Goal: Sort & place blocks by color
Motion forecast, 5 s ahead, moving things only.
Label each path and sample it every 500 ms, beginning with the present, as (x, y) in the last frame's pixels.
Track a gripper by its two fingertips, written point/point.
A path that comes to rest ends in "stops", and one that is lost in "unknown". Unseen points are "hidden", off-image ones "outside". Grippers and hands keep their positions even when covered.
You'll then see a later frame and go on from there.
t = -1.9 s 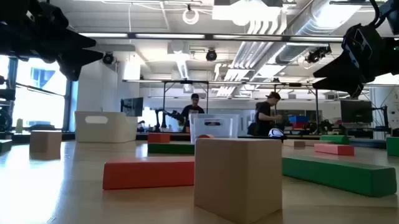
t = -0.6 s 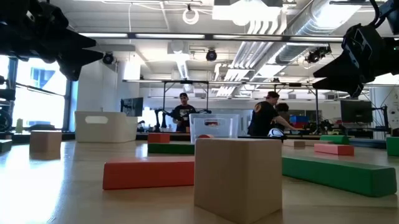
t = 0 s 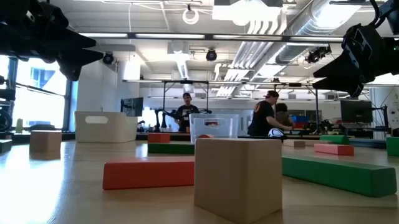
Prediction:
robot's left gripper: (103, 55)/(96, 45) (103, 55)/(96, 45) (103, 55)/(97, 45) (103, 57)/(98, 44) (103, 57)/(97, 43) (101, 29)/(93, 15) (91, 20)/(81, 7) (95, 42)/(85, 31) (70, 77)/(56, 69) (60, 106)/(46, 101) (53, 121)/(37, 117)

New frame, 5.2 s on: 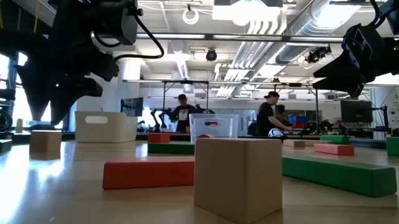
small wooden cube: (46, 142) (46, 142) (46, 142) (46, 142) (81, 122) (125, 98) (139, 92) (124, 100) (116, 103) (115, 108) hidden
robot's left gripper: (53, 125)/(36, 121) (55, 128)/(38, 126) (55, 133)/(39, 132) (50, 146)/(35, 147) (57, 141)/(49, 141) (133, 101)/(133, 100) (137, 96)/(139, 96) (120, 101)/(123, 101) (114, 107)/(119, 107) (114, 109)/(121, 110) (114, 109)/(123, 110)
robot's right gripper: (313, 77)/(312, 86) (313, 77)/(312, 87) (313, 77)/(312, 86) (313, 77)/(312, 87) (313, 77)/(312, 87) (313, 77)/(312, 87) (313, 78)/(312, 87) (313, 77)/(312, 87) (312, 76)/(313, 87) (315, 73)/(314, 87) (315, 62)/(313, 79)

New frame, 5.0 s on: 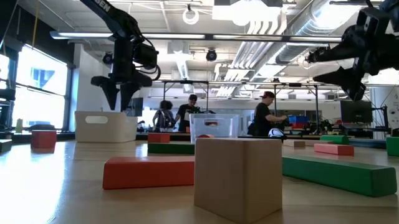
red rectangular block: (334, 149) (334, 149) (334, 149) (334, 149) (334, 149) (334, 149) (307, 132) (261, 104) (225, 85) (223, 101) (221, 117)
robot's left gripper: (114, 109)/(123, 110) (125, 103)/(133, 102) (139, 92)/(146, 89) (139, 92)/(146, 89) (139, 92)/(145, 89) (138, 92)/(145, 90) (139, 92)/(145, 90) (139, 92)/(146, 90) (140, 92)/(147, 89) (144, 90)/(151, 87) (150, 86)/(157, 81)
robot's right gripper: (315, 62)/(313, 79) (314, 26)/(308, 46) (305, 18)/(303, 38) (305, 71)/(318, 85) (315, 118)/(333, 125) (326, 147)/(346, 149) (333, 153)/(342, 153) (259, 111)/(266, 114) (219, 80)/(223, 83) (212, 103)/(216, 106) (215, 116)/(221, 119)

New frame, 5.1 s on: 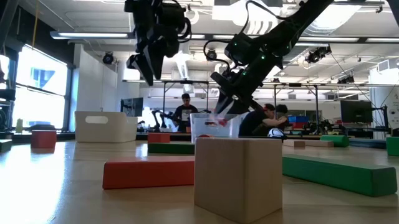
long green block: (172, 149) (172, 149) (172, 149) (172, 149) (172, 149) (172, 149) (172, 149) (174, 142) (184, 108) (204, 80) (219, 71)
robot's left gripper: (151, 85)/(158, 79) (153, 79)/(157, 72) (169, 67)/(168, 57) (189, 56)/(185, 47) (182, 108)/(178, 104) (171, 136)/(165, 136) (163, 152)/(157, 155) (162, 151)/(159, 153) (174, 111)/(172, 111) (198, 86)/(197, 86) (216, 75)/(215, 77)
robot's right gripper: (214, 116)/(222, 120) (215, 96)/(223, 102) (225, 73)/(234, 79) (231, 55)/(238, 63) (231, 54)/(239, 63) (236, 60)/(243, 68) (238, 62)/(246, 70) (237, 60)/(245, 69) (235, 52)/(242, 64) (233, 41)/(241, 56) (237, 43)/(247, 58)

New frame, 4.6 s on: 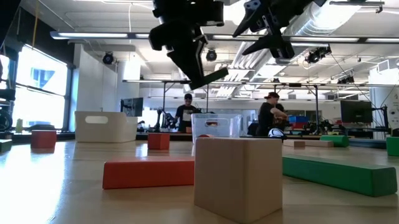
long green block: (209, 78) (223, 68) (237, 59) (244, 60) (277, 70) hidden hidden hidden hidden hidden hidden
robot's left gripper: (203, 83)/(202, 84) (223, 71)/(221, 73) (233, 61)/(232, 64) (236, 58)/(236, 62) (228, 64)/(229, 70) (226, 66)/(228, 71) (226, 66)/(228, 71) (221, 68)/(225, 73) (217, 74)/(222, 77) (196, 90)/(199, 90) (185, 64)/(189, 62)
robot's right gripper: (234, 39)/(242, 54) (238, 43)/(248, 58) (242, 48)/(252, 62) (245, 55)/(247, 57) (280, 70)/(283, 72) (354, 55)/(357, 57) outside outside outside outside outside

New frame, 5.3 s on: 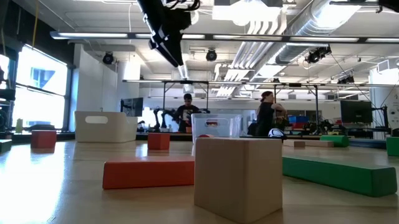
long wooden block: (312, 143) (312, 143) (312, 143) (312, 143) (312, 143) (312, 143) (310, 140) (307, 133) (284, 104) (259, 81) (236, 65)
robot's left gripper: (177, 66)/(181, 65) (171, 70)/(175, 69) (167, 73)/(172, 72) (163, 75)/(168, 74) (161, 75)/(167, 75) (161, 75)/(167, 75) (161, 75)/(167, 75) (163, 75)/(168, 74) (167, 75)/(174, 70) (172, 71)/(180, 63) (183, 63)/(191, 53)
robot's right gripper: outside (321, 54)/(332, 59) (295, 72)/(303, 74) (298, 102)/(307, 101) (299, 128)/(306, 127) (301, 140)/(309, 138) (303, 145)/(310, 143) (306, 139)/(310, 138) (278, 102)/(281, 102) (252, 77)/(254, 78) (230, 64)/(232, 65)

